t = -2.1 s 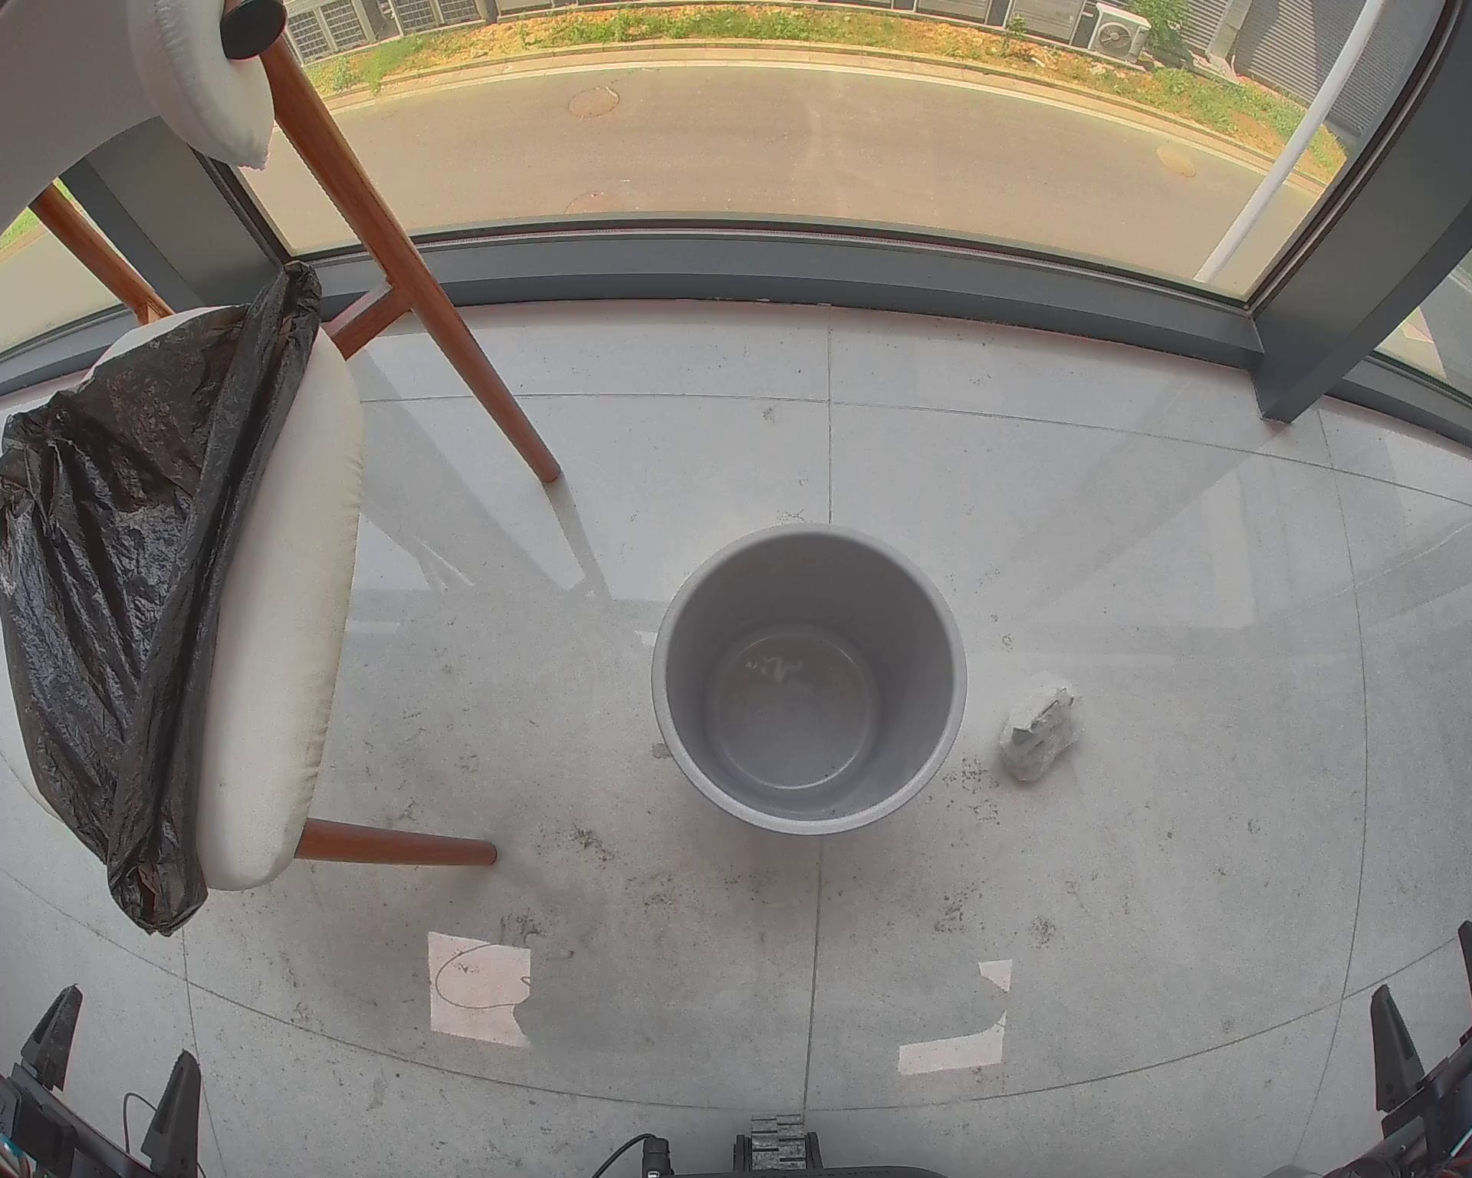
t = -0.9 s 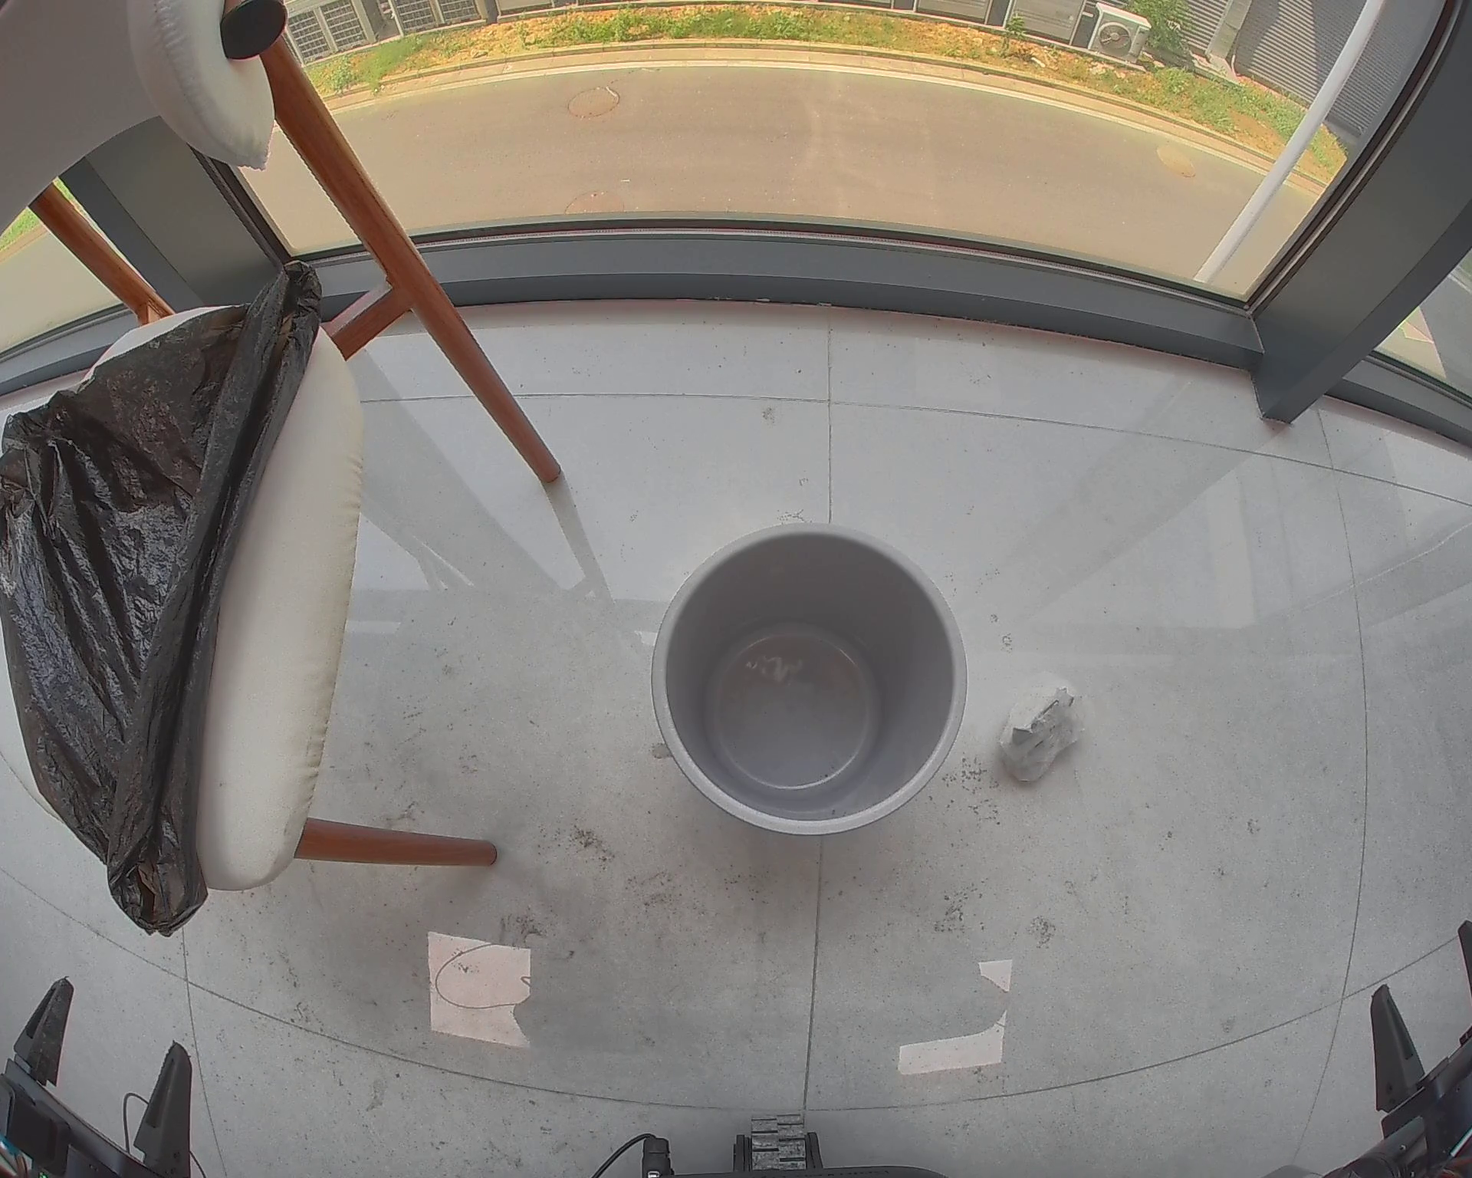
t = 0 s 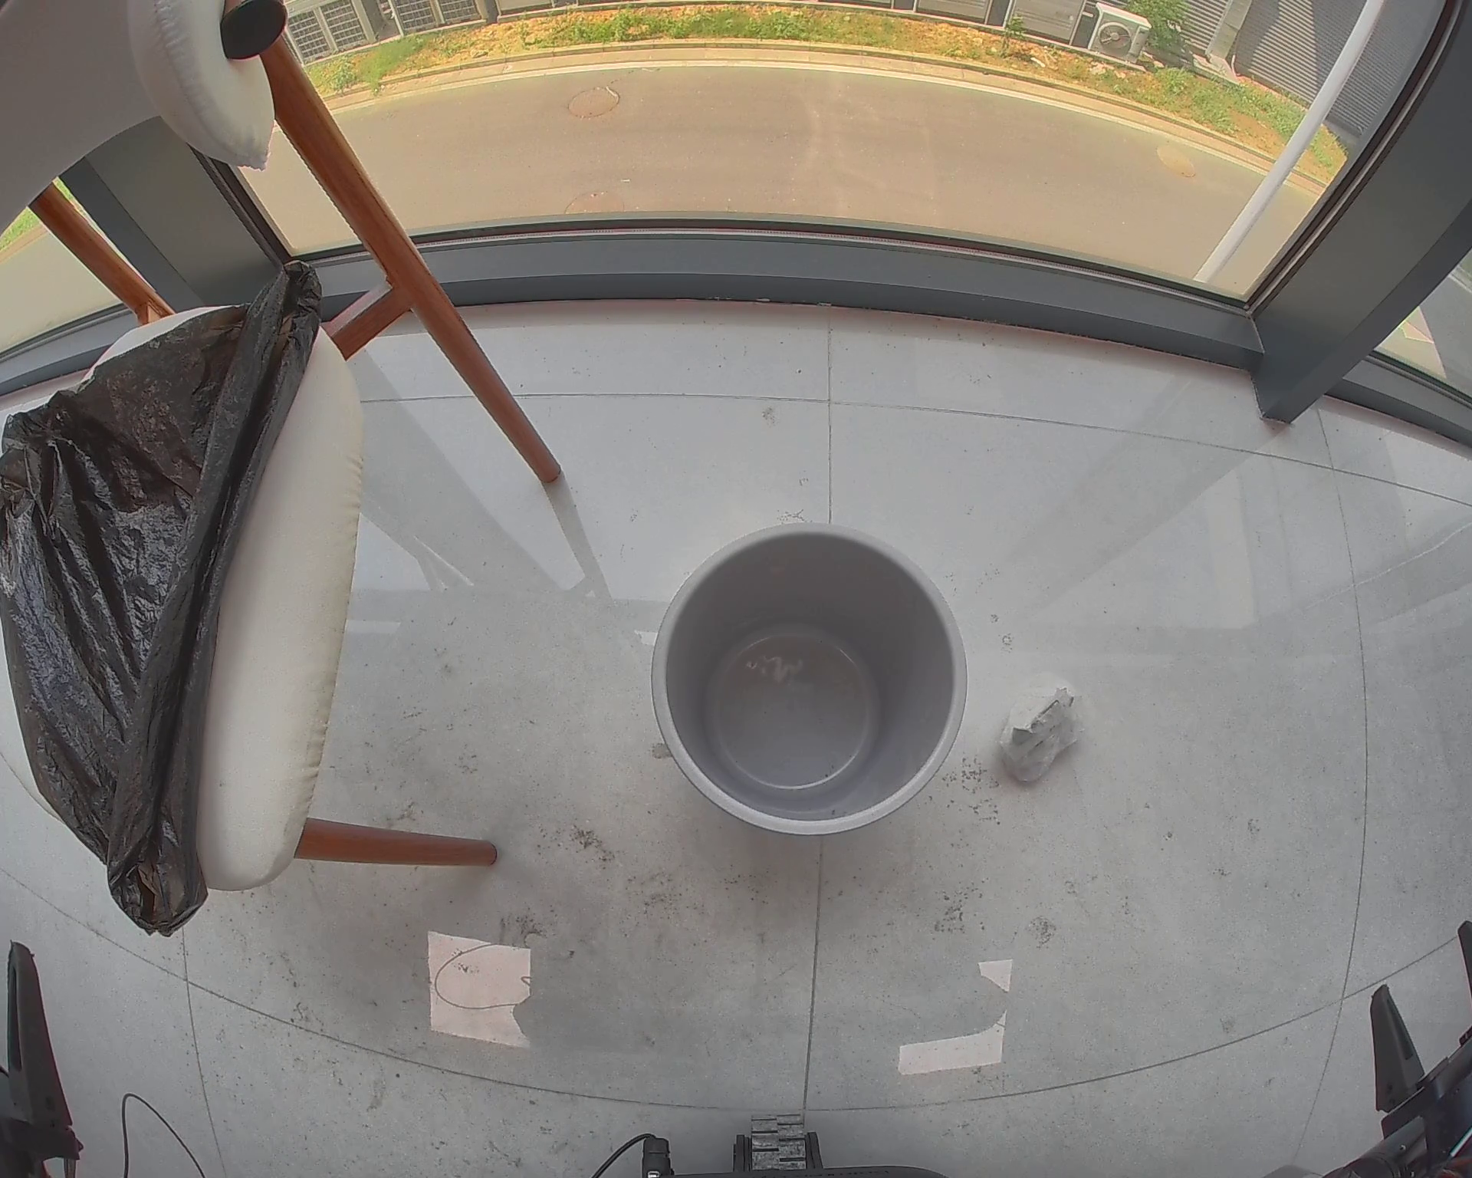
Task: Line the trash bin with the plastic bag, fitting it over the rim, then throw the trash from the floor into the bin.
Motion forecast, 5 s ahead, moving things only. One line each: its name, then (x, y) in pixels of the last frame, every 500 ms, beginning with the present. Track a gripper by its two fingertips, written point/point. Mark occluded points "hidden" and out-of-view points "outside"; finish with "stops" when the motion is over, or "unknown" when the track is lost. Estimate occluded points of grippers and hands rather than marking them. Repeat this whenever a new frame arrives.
black plastic bag: (138, 580) (138, 580) (138, 580) (138, 580) (138, 580) (138, 580) (138, 580) (138, 579) (135, 572) (133, 566) (152, 539)
robot's left gripper: outside/(23, 943) (11, 956)/(115, 1049) outside/(35, 837) (60, 680)/(155, 736) (130, 568)/(203, 617) (102, 535)/(170, 583) (95, 480)/(169, 534) (160, 457)/(237, 510) (175, 481)/(261, 554) (207, 537)/(228, 555) (218, 547)/(222, 549)

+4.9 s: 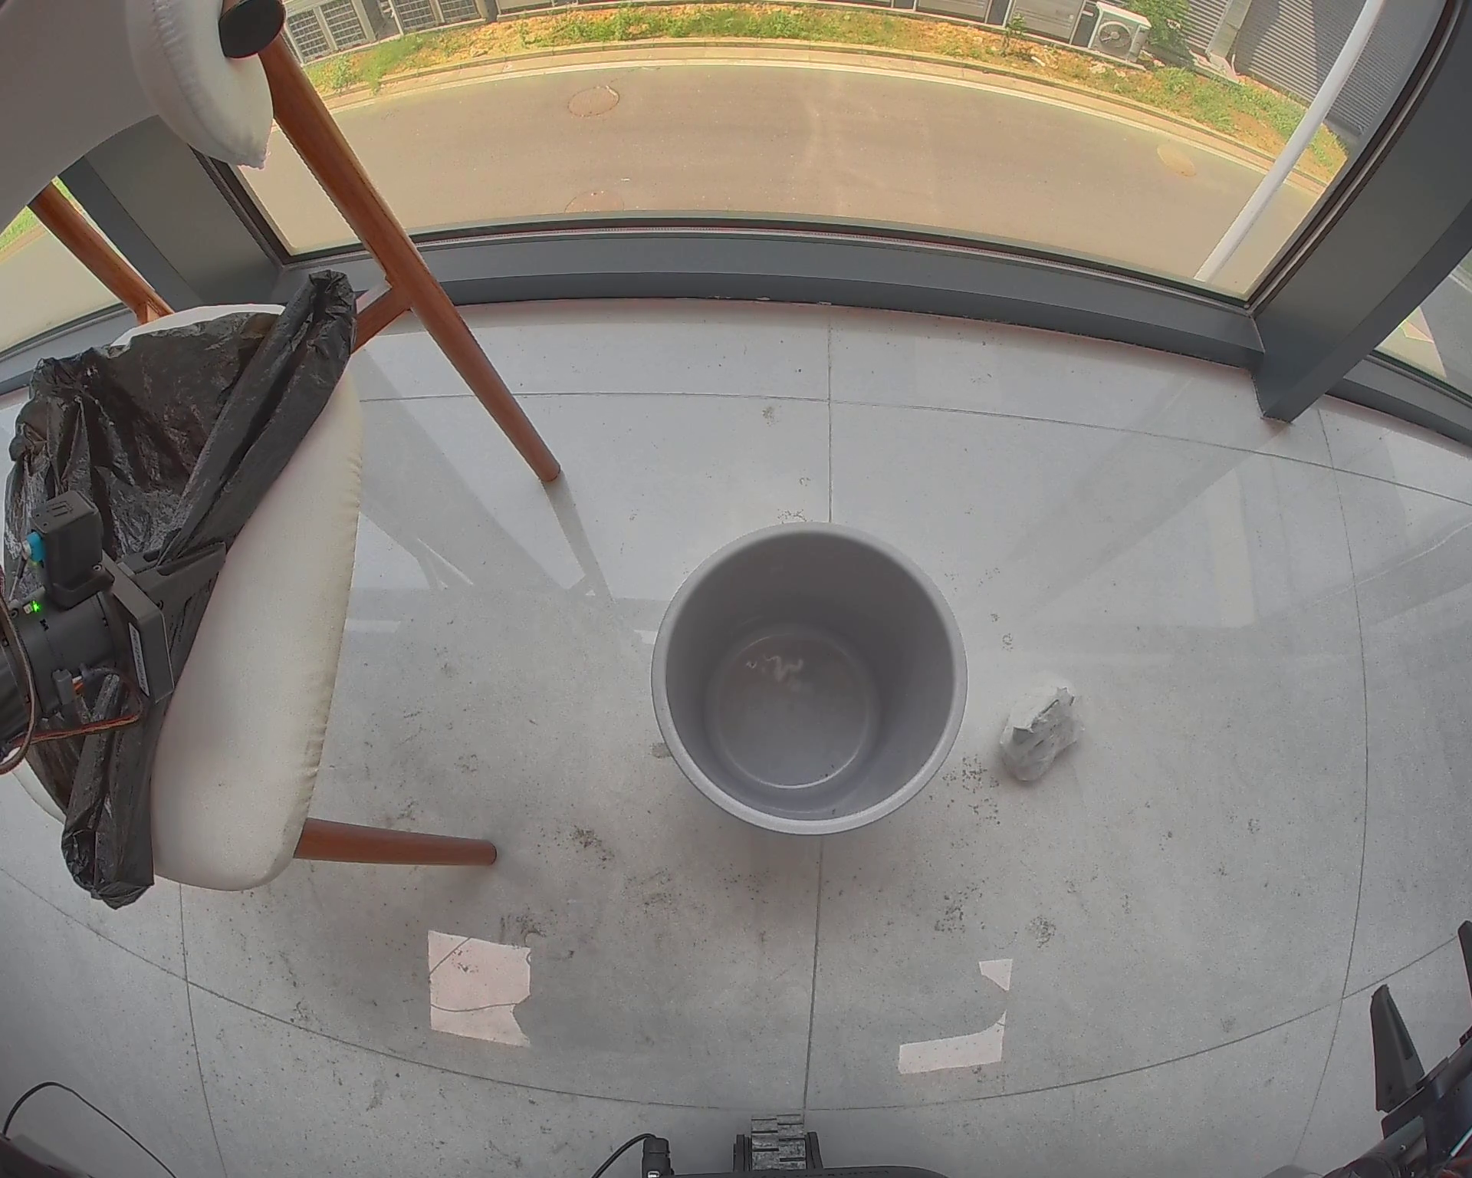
black plastic bag: (152, 534) (152, 561) (163, 551) (178, 531) (193, 512) (281, 513) (420, 588) (471, 605) (505, 611) (692, 621) (819, 674)
robot's left gripper: (214, 548)/(218, 551) (222, 525)/(224, 524) (162, 493)/(160, 491) (138, 498)/(136, 498) (207, 511)/(207, 512) (323, 492)/(324, 493) (512, 621)/(515, 624) (597, 635)/(602, 638) (611, 658)/(615, 662) (749, 742)/(755, 750) (818, 756)/(825, 765)

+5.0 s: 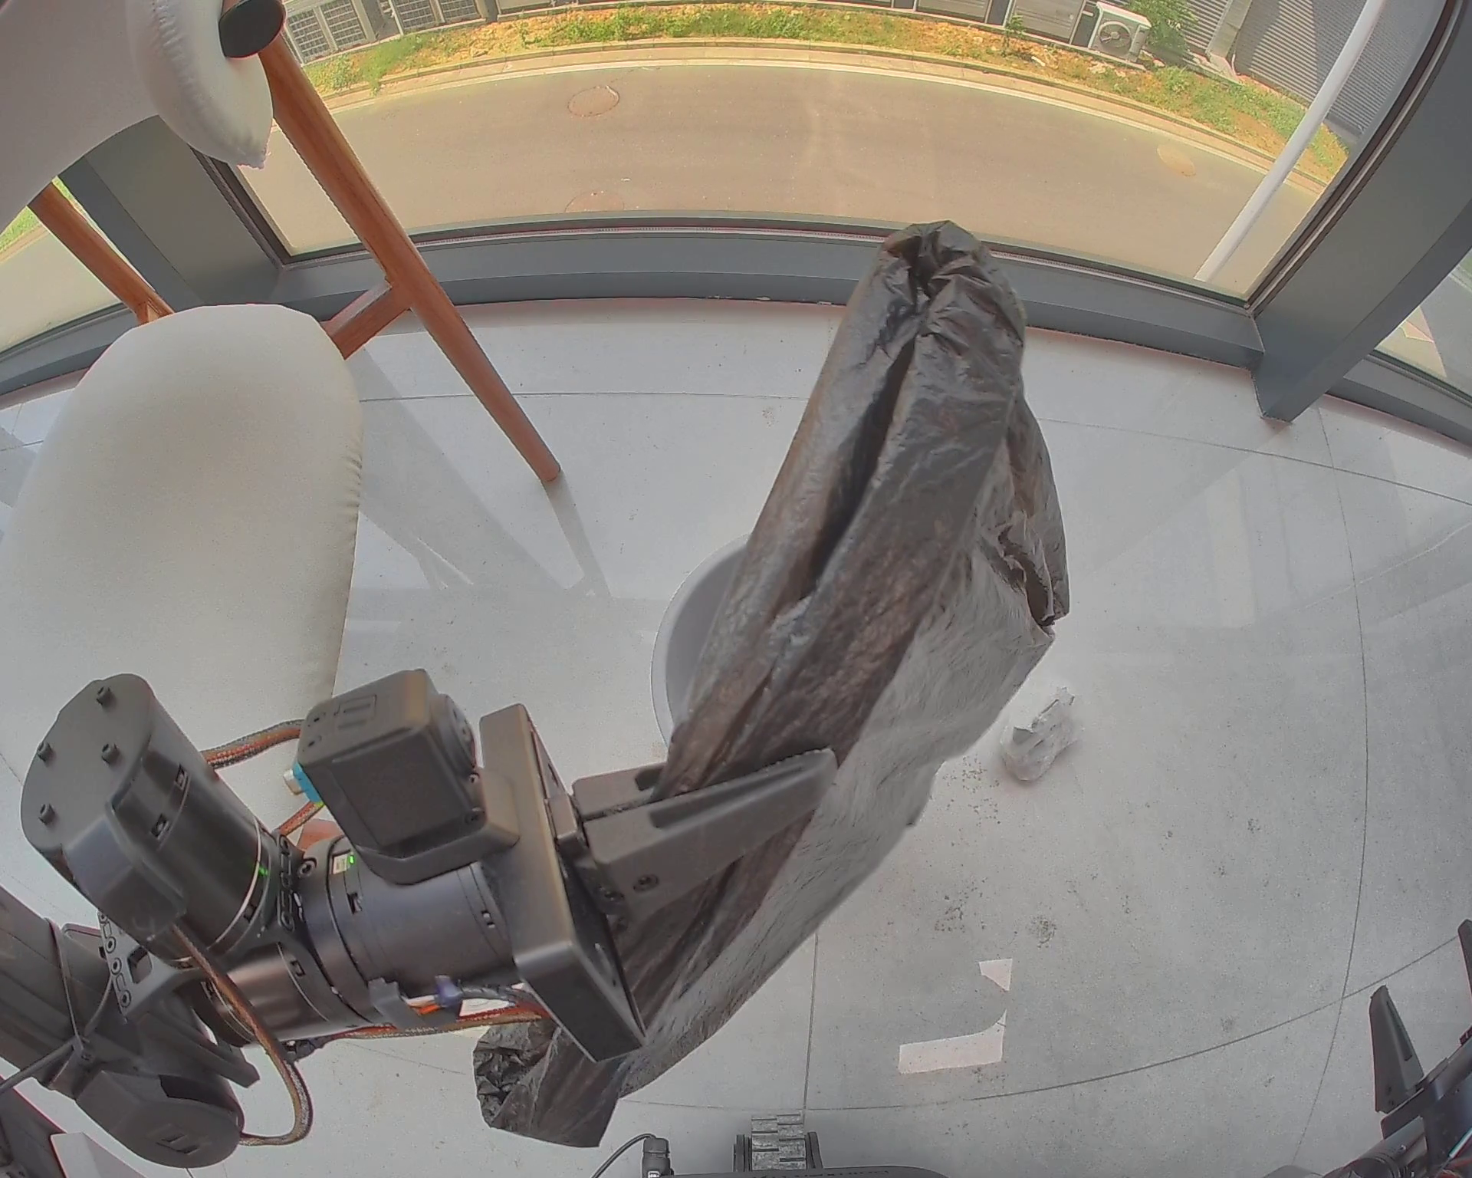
black plastic bag: (819, 674) (777, 649) (770, 640) (782, 678) (782, 691) (782, 695) (784, 698) (799, 703) (829, 676) (859, 650) (865, 666)
robot's left gripper: (818, 756)/(825, 765) (746, 664)/(753, 671) (764, 676)/(771, 682) (778, 698)/(785, 704) (779, 708)/(786, 713) (783, 703)/(789, 708) (784, 701)/(791, 706) (776, 685)/(783, 690) (773, 682)/(780, 687) (872, 680)/(878, 689) (895, 740)/(900, 749)
robot's right gripper: (1381, 989)/(1461, 930) (1411, 965)/outside outside (1233, 461)/(1292, 494) (894, 377)/(1032, 414) (766, 426)/(936, 429) (728, 520)/(901, 495) (823, 463)/(981, 446) (880, 452)/(1044, 432) (897, 377)/(1072, 377) (948, 323)/(1124, 344)

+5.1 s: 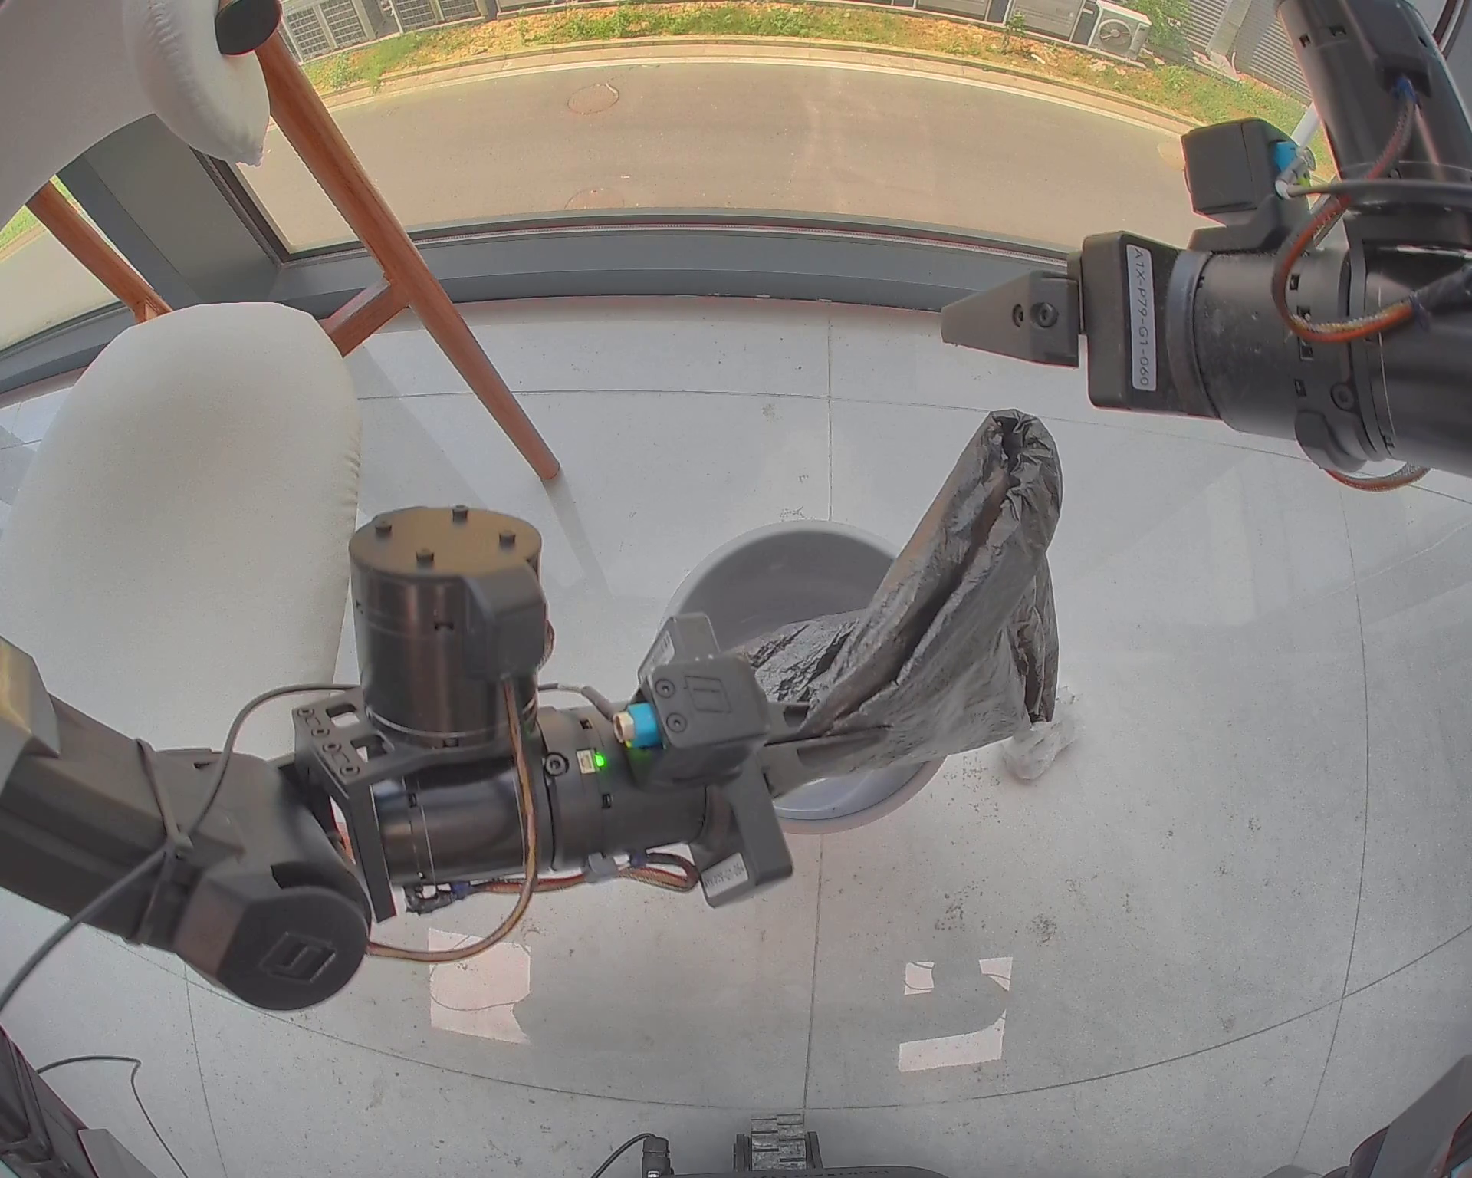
black plastic bag: (865, 672) (860, 628) (869, 636) (855, 642) (819, 644) (779, 654) (763, 670) (777, 638) (814, 629) (843, 643) (848, 657)
robot's left gripper: (876, 723)/(880, 732) (860, 653)/(863, 663) (888, 678)/(891, 688) (865, 666)/(869, 676) (829, 653)/(834, 663) (774, 685)/(779, 696) (742, 688)/(746, 697) (777, 608)/(782, 616) (838, 601)/(842, 608) (797, 551)/(897, 691) (746, 520)/(850, 641)
robot's right gripper: (958, 326)/(1133, 348) (999, 446)/(1161, 460) (990, 429)/(1151, 445) (1001, 467)/(1160, 474) (1009, 511)/(1045, 510) (945, 544)/(954, 543) (903, 543)/(911, 543) (943, 570)/(950, 569) (1004, 543)/(1010, 542) (1027, 570)/(1033, 569) (1022, 581)/(1028, 580)

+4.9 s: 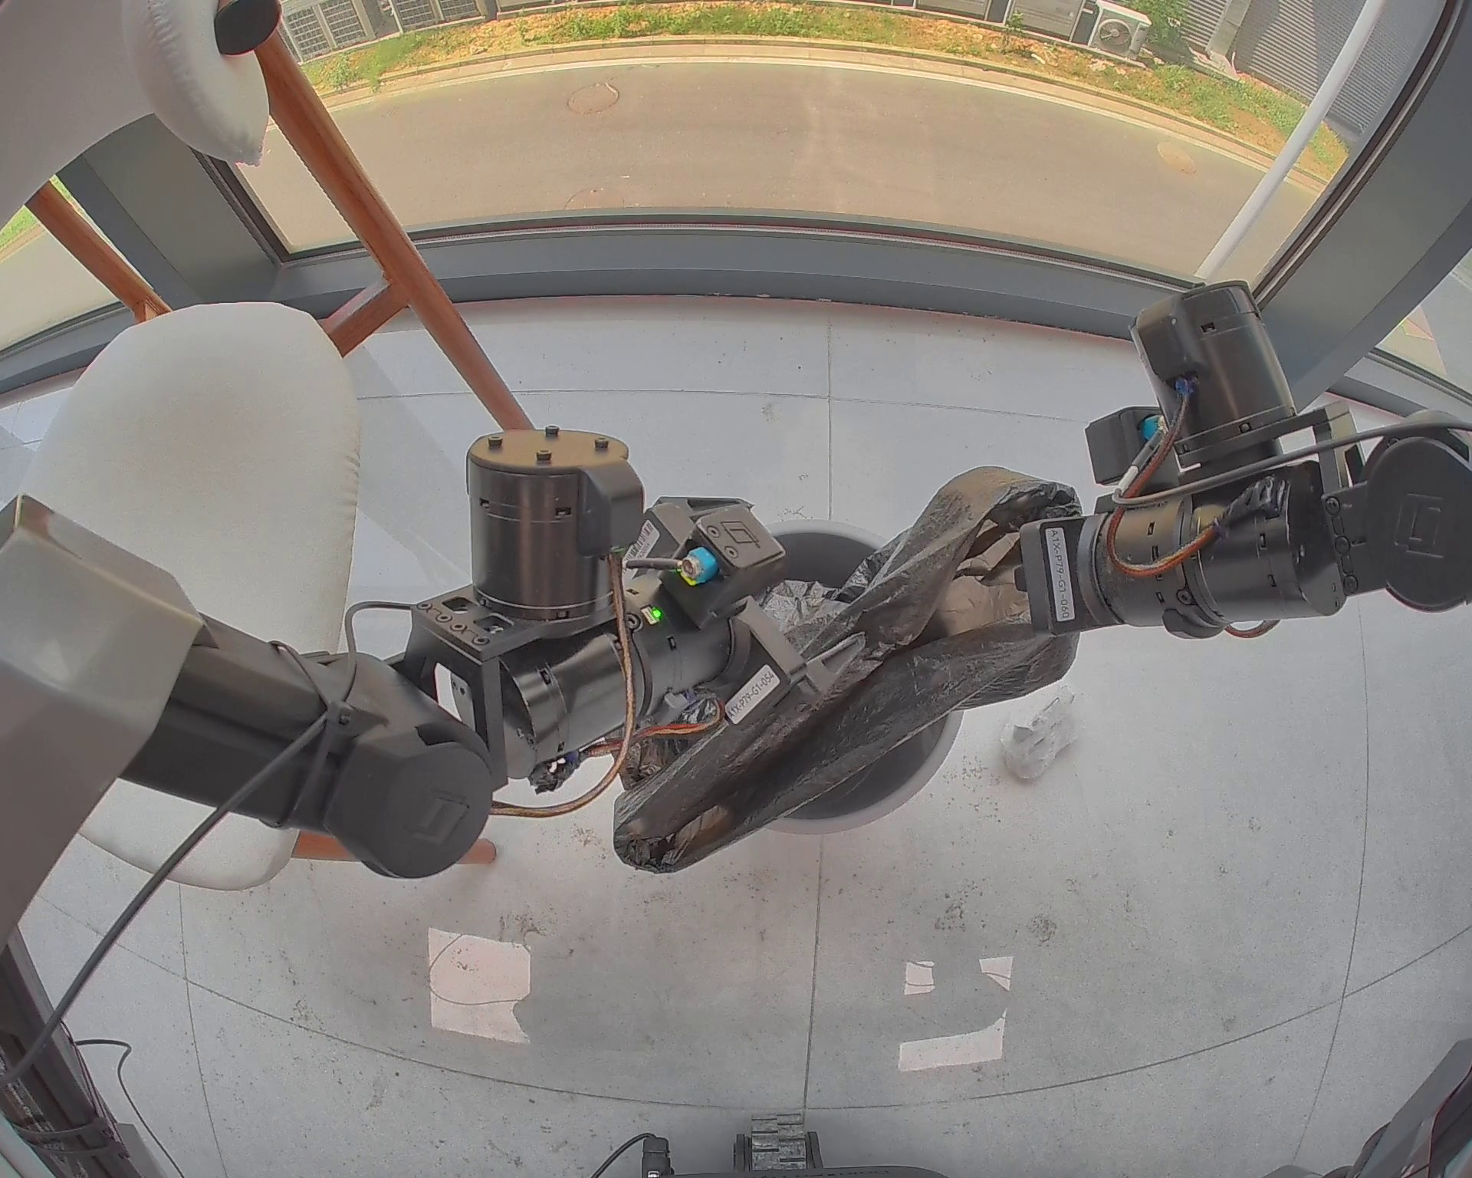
black plastic bag: (846, 658) (856, 653) (865, 657) (861, 644) (845, 629) (829, 611) (819, 601) (811, 597) (803, 594) (810, 597) (823, 614)
robot's left gripper: (745, 516)/(851, 637) (778, 589)/(871, 715) (754, 582)/(845, 699) (785, 584)/(845, 660) (797, 575)/(803, 580) (792, 514)/(798, 518) (786, 496)/(793, 499) (770, 489)/(777, 492) (761, 492)/(768, 495) (762, 487)/(768, 491) (720, 474)/(726, 477)
robot's right gripper: (1022, 581)/(1028, 580) (1033, 565)/(1039, 565) (1039, 549)/(1045, 549) (1046, 562)/(1051, 561) (1033, 552)/(1039, 551) (1024, 532)/(1029, 531) (934, 544)/(1042, 551) (844, 719)/(964, 741) (780, 648)/(892, 677) (852, 653)/(856, 654) (963, 699)/(967, 700)

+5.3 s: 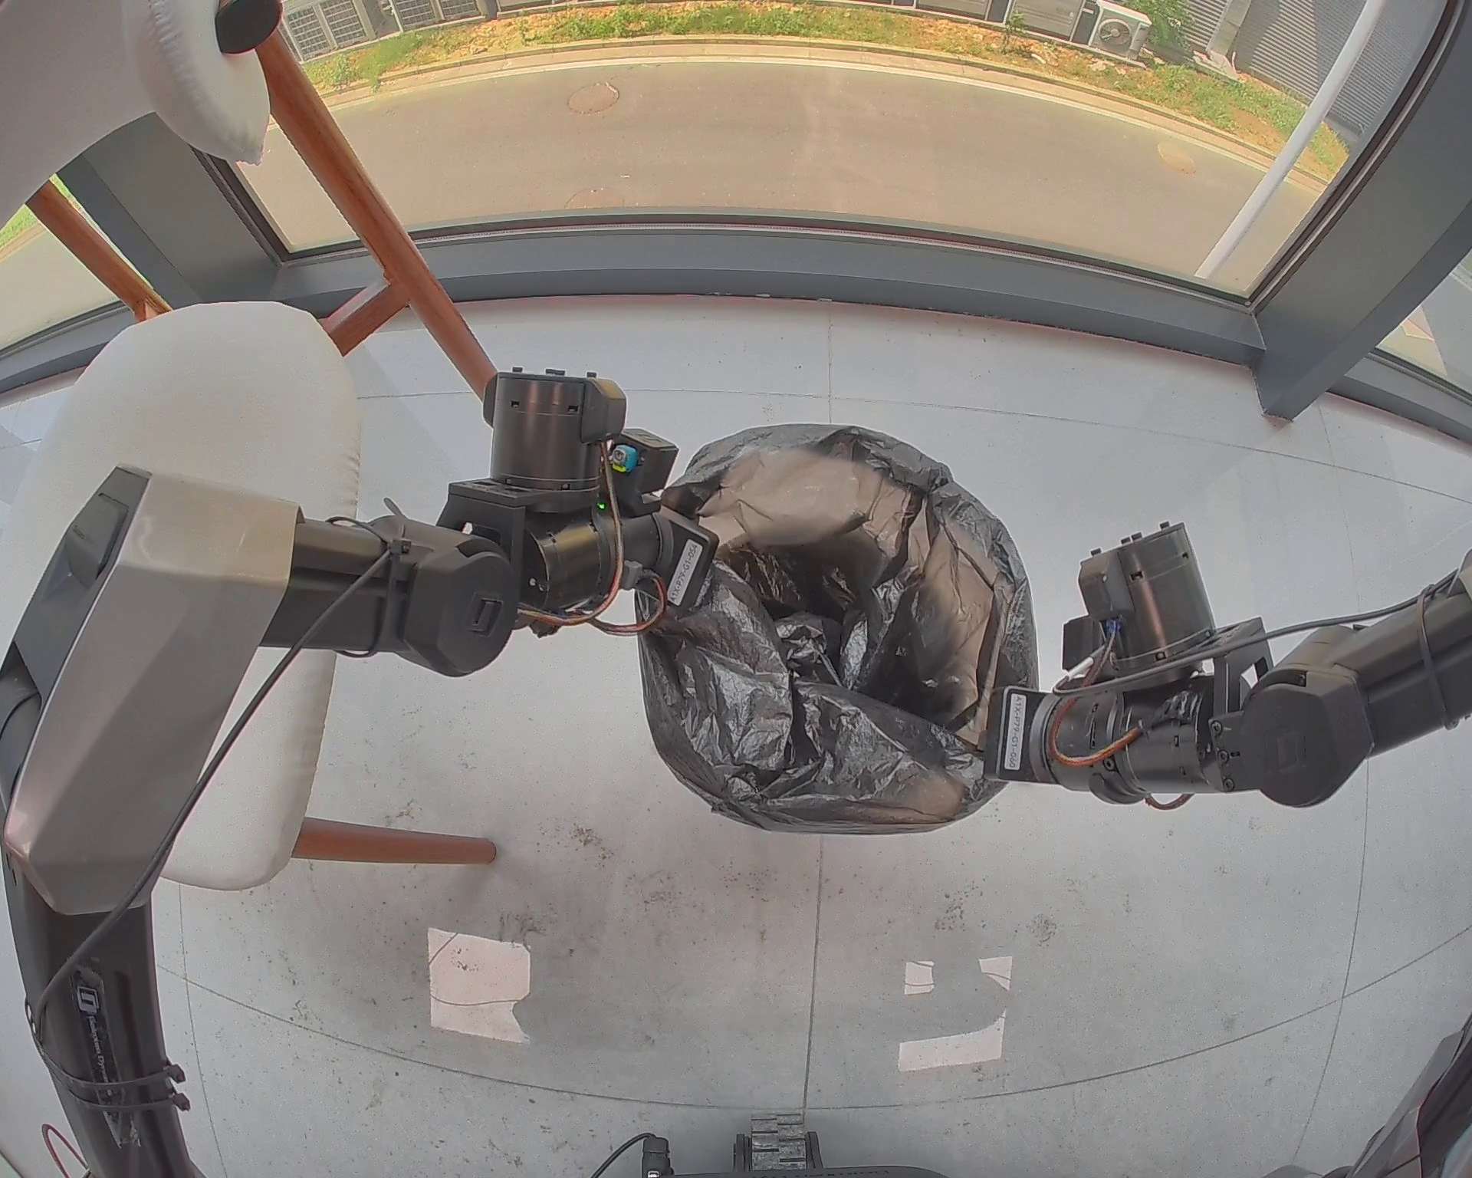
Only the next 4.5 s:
black plastic bag: (833, 628) (820, 666) (794, 663) (794, 649) (803, 661) stops
robot's left gripper: (685, 521)/(691, 524) (671, 553)/(677, 556) (662, 561)/(668, 564) (664, 507)/(683, 516) (600, 520)/(711, 577) (522, 468)/(652, 532) (426, 452)/(563, 518) (399, 474)/(533, 540) (381, 503)/(511, 569) (380, 508)/(510, 575)
robot's right gripper: (985, 743)/(989, 744) (981, 778)/(987, 778) (942, 788)/(1053, 782) (987, 648)/(1090, 661) (1138, 568)/(1222, 601) (1290, 632)/(1357, 650) (1263, 695)/(1323, 701) (1136, 682)/(1186, 735) (1061, 684)/(1106, 745) (1038, 654)/(1082, 716)

